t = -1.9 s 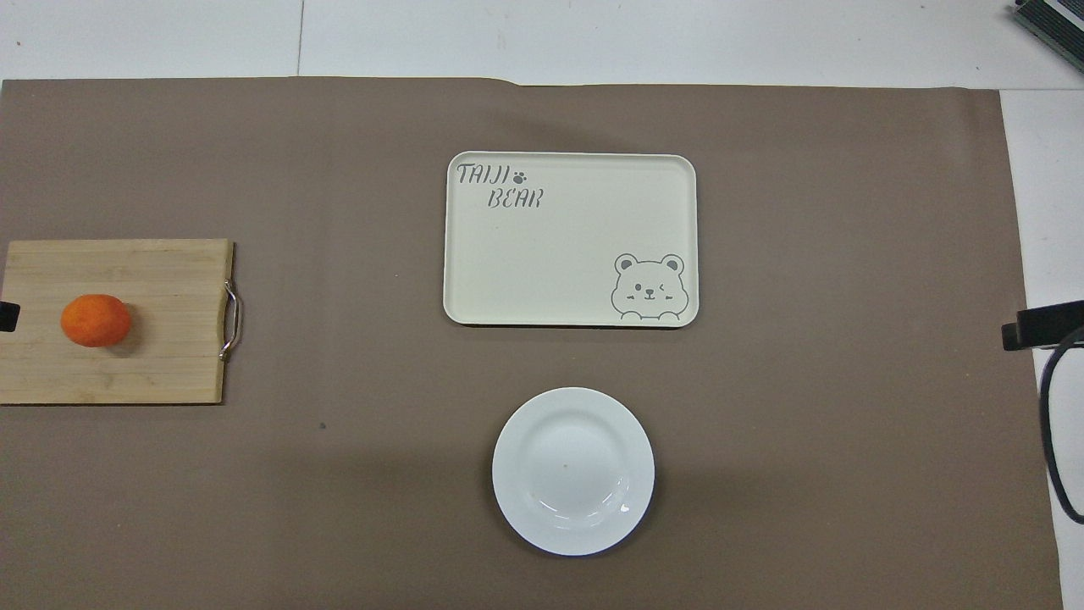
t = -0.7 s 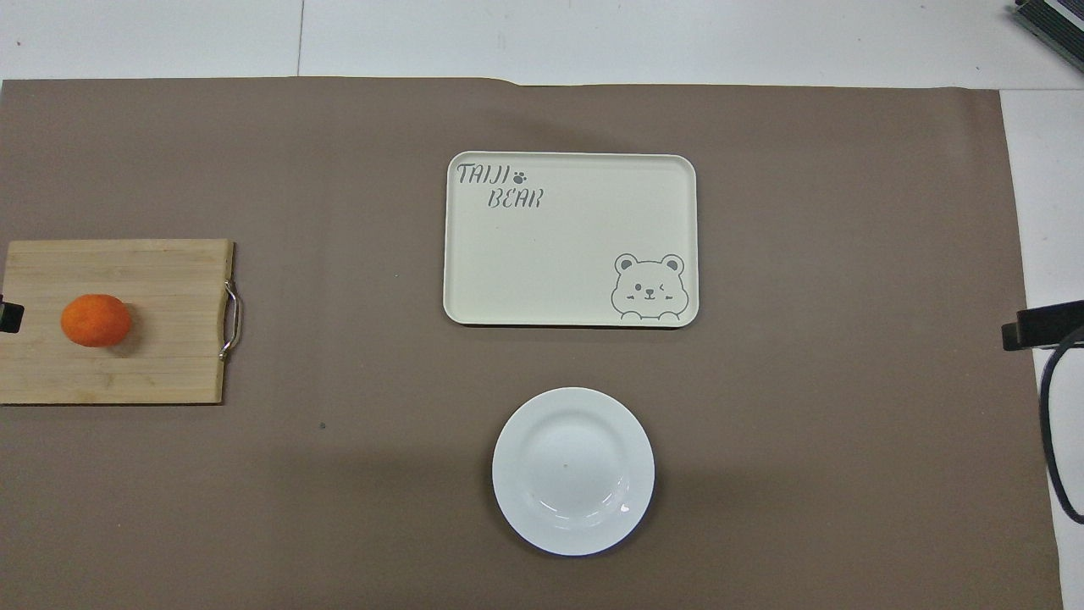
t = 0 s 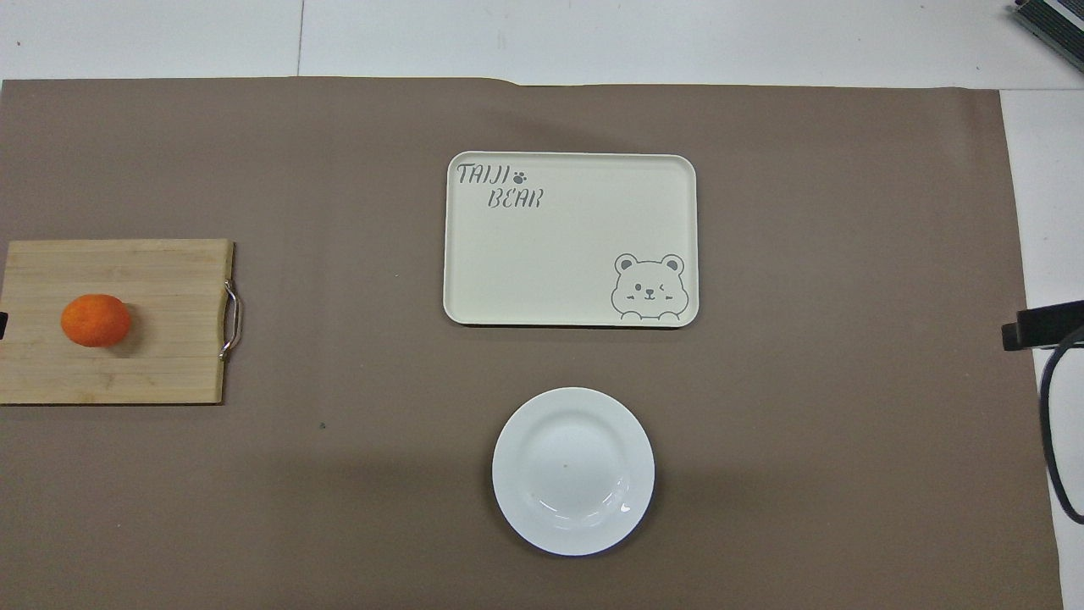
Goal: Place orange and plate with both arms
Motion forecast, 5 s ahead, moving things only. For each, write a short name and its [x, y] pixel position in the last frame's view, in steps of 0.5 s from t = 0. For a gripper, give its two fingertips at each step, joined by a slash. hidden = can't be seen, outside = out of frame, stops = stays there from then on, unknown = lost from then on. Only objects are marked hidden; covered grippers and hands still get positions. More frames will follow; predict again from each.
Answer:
orange: [97, 320] [97, 320] [97, 320] [97, 320] [97, 320] [97, 320] [97, 320] [97, 320] [87, 323] [75, 305] [127, 288]
robot's left gripper: outside outside outside outside [13, 287]/outside [88, 304]/[20, 291] [115, 306]/[51, 292] [129, 321]/[67, 309] [110, 322]/[59, 312] [101, 303]/[47, 293] [133, 275]/[79, 259]

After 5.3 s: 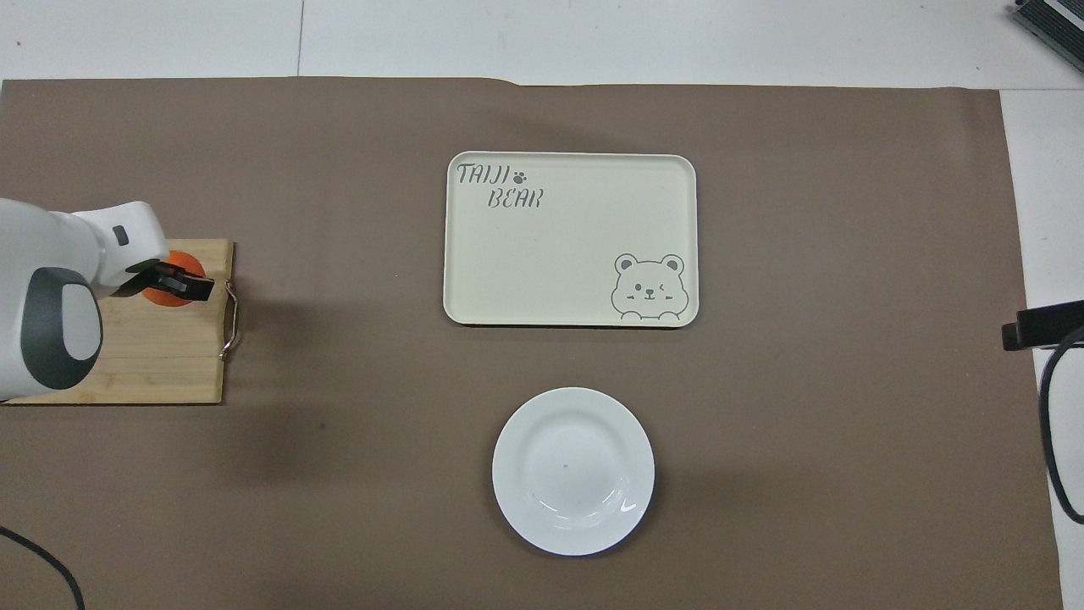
orange: [171, 278] [244, 288] [375, 334] hidden hidden hidden [578, 466] stops
robot's left gripper: [200, 281]/[152, 262] [332, 300]/[283, 286] [459, 347]/[407, 338] [572, 438]/[518, 430] [598, 463]/[548, 456] [605, 449]/[543, 442] [549, 354]/[479, 350] [381, 295]/[303, 281] [176, 259]/[85, 243] [71, 287]/outside [61, 293]/outside
robot's right gripper: outside/[1013, 338] outside/[1013, 338] outside/[1015, 338] [1069, 348]/[973, 344] [986, 326]/[905, 321] [877, 315]/[812, 308] [796, 344]/[745, 337] [723, 386]/[682, 377] [682, 422]/[648, 421] [664, 445]/[634, 452] [648, 452]/[623, 459]

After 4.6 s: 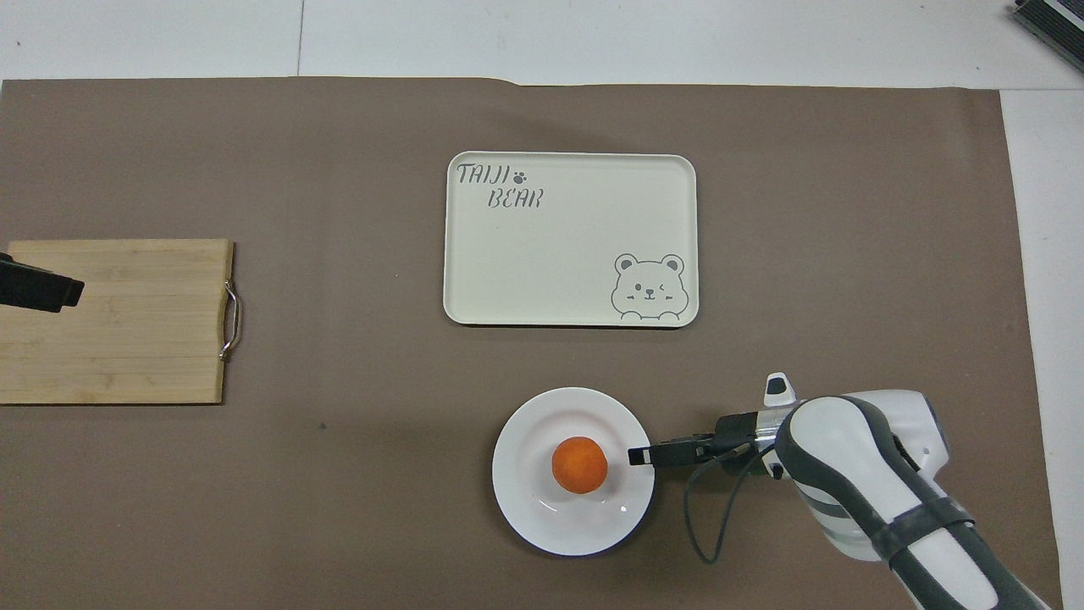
orange: [579, 464] [579, 464] [572, 467] [558, 459] [549, 448] [539, 421] [559, 396] [576, 372] [597, 317] [612, 280] [594, 238]
white round plate: [572, 471] [572, 471] [567, 473] [561, 463] [552, 451] [542, 425] [556, 404] [569, 384] [588, 330] [604, 291] [590, 247]
robot's right gripper: [659, 449]/[630, 456] [643, 453]/[623, 458] [629, 458]/[627, 458] [627, 450]/[625, 451] [620, 439]/[619, 440] [611, 413]/[610, 413] [630, 396]/[629, 396] [651, 361]/[650, 361] [662, 323]/[661, 323] [683, 277]/[682, 276] [664, 226]/[663, 225]

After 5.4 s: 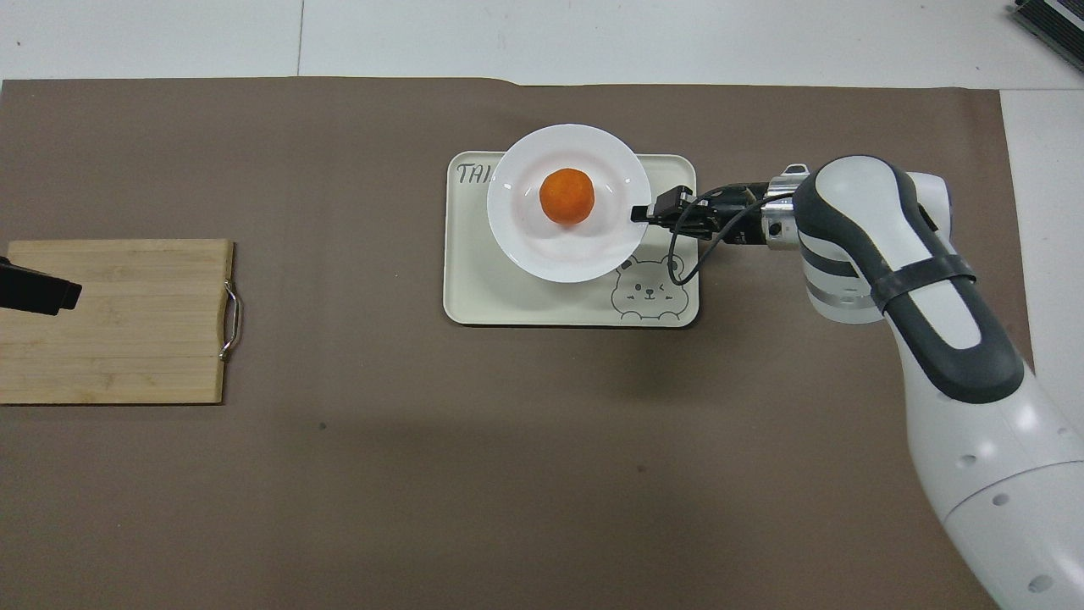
orange: [567, 197] [564, 204] [552, 214] [552, 223] [561, 231] stops
white round plate: [569, 203] [561, 214] [552, 228] [556, 236] stops
robot's left gripper: [62, 293]/outside [62, 293]/outside [62, 293]/outside [62, 293]/outside [62, 293]/outside [62, 293]/outside [62, 294]/outside [64, 294]/outside [66, 296]/outside [64, 302]/outside [40, 304]/outside
robot's right gripper: [635, 216]/[634, 215] [623, 225]/[622, 224] [616, 235]/[615, 234] [621, 245]/[615, 242] [657, 242]/[626, 231] [728, 224]/[679, 220] [822, 231]/[761, 233] [894, 259]/[821, 261] [992, 301]/[905, 303] outside/[992, 333] outside/[1033, 337]

